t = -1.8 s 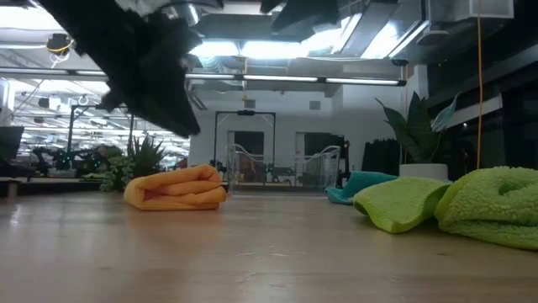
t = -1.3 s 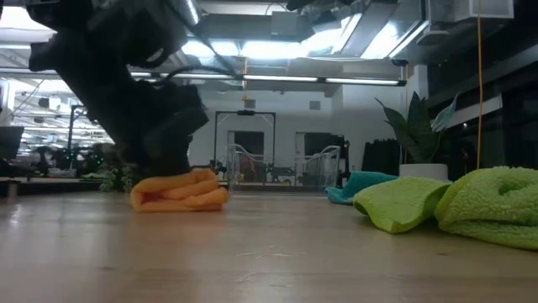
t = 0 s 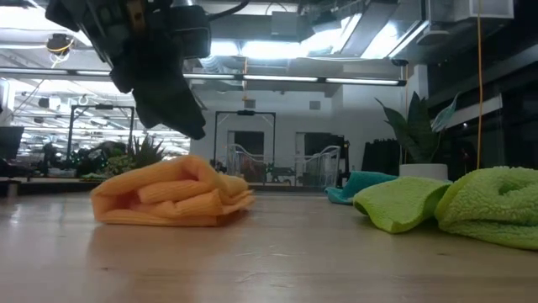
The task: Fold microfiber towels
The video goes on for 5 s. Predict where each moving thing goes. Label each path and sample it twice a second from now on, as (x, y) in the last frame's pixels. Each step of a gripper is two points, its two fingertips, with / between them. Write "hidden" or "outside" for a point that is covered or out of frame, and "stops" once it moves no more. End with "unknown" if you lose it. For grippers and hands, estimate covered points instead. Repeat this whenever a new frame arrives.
orange microfiber towel: (172, 194) (172, 194) (172, 194) (172, 194) (172, 194) (168, 192) (166, 191) (170, 190) (174, 188) (174, 187) (202, 170)
robot's left gripper: (202, 135)/(202, 126) (154, 159)/(152, 145) (147, 160)/(144, 145) (156, 111)/(152, 90) (122, 150)/(120, 139) (117, 158)/(115, 150) (96, 198)/(93, 195) (110, 211)/(109, 207) (158, 199)/(159, 193) (145, 208)/(146, 203) (147, 209)/(148, 205)
robot's right gripper: outside/(313, 2) (312, 31)/(307, 48) (294, 46)/(280, 72) (269, 159)/(250, 142) (256, 218)/(228, 176) (228, 227)/(200, 178) (224, 222)/(196, 176) (222, 226)/(196, 183) (219, 226)/(194, 184) (219, 226)/(199, 187) (216, 221)/(208, 204)

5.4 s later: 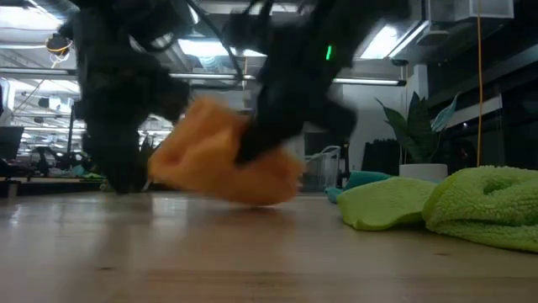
orange microfiber towel: (224, 157) (268, 100) (277, 114) (277, 146) (277, 178) (277, 180) (277, 181) stops
robot's left gripper: (125, 190)/(128, 182) (135, 82)/(140, 63) stops
robot's right gripper: (236, 161)/(236, 160) (273, 73)/(274, 73) (289, 144)/(289, 144) (281, 154)/(281, 154) (278, 161)/(282, 156) (271, 127)/(276, 125) (256, 154)/(269, 157) (257, 171)/(271, 176) (251, 152)/(266, 158) (270, 189)/(283, 192) (254, 152)/(267, 157)

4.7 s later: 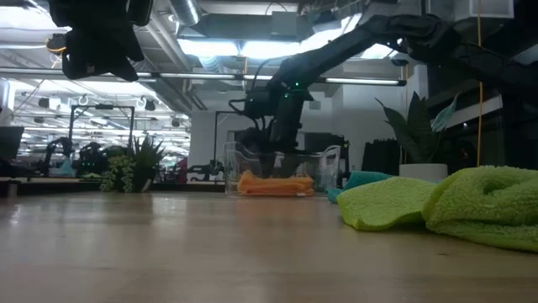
robot's right gripper: (265, 184)/(279, 187) (256, 130)/(267, 136) (254, 110)/(265, 117) (263, 162)/(275, 167) (255, 174)/(269, 180) (248, 167)/(262, 175) (254, 83)/(265, 97) (355, 48)/(363, 53) (345, 106)/(358, 119) (315, 130)/(326, 143) (320, 137)/(331, 144)

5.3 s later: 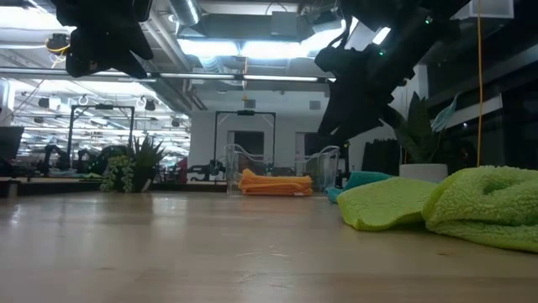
teal microfiber towel: (370, 189) (370, 189) (370, 190) (369, 190) (338, 173) (214, 127) (262, 122) (264, 118) (250, 104) (228, 77) (242, 81)
robot's left gripper: (146, 74)/(151, 58) (149, 74)/(154, 58) (150, 73)/(155, 56) (151, 73)/(156, 56) (154, 73)/(159, 57) outside (218, 41)/(223, 25) (221, 24)/(222, 7) (206, 54)/(204, 34) (164, 96)/(161, 83) (138, 111)/(129, 101)
robot's right gripper: (319, 137)/(332, 144) (324, 162)/(339, 168) (320, 188)/(346, 192) (328, 210)/(341, 210) (279, 142)/(280, 143) outside outside outside outside outside outside

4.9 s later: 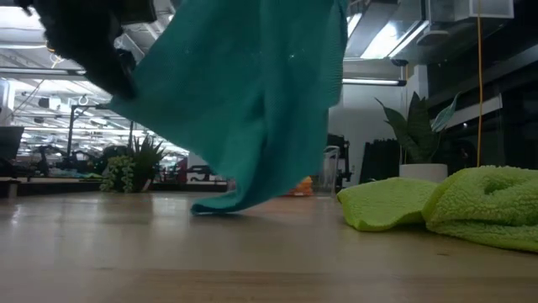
teal microfiber towel: (244, 81) (235, 82) (234, 91) (178, 79) (153, 75) (147, 76) (141, 76) (143, 76) (146, 74) (150, 73) (121, 78)
robot's left gripper: (141, 108)/(132, 98) (132, 113)/(123, 105) (114, 77)/(114, 77) outside outside outside outside outside outside outside outside

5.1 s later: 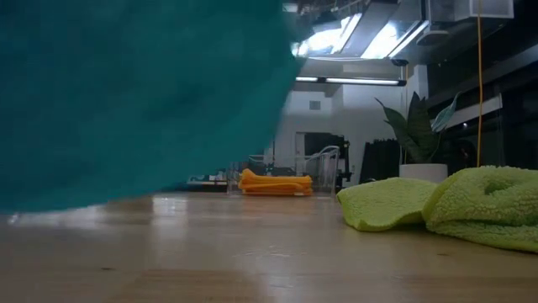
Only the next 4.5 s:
teal microfiber towel: (113, 79) hidden (14, 134) (1, 189) (1, 189) (1, 190) (1, 192) (1, 194) (27, 157) (53, 120)
robot's right gripper: outside outside outside outside/(41, 38) outside/(29, 121) outside/(35, 161) outside outside/(17, 191) outside (67, 145)/(68, 145)

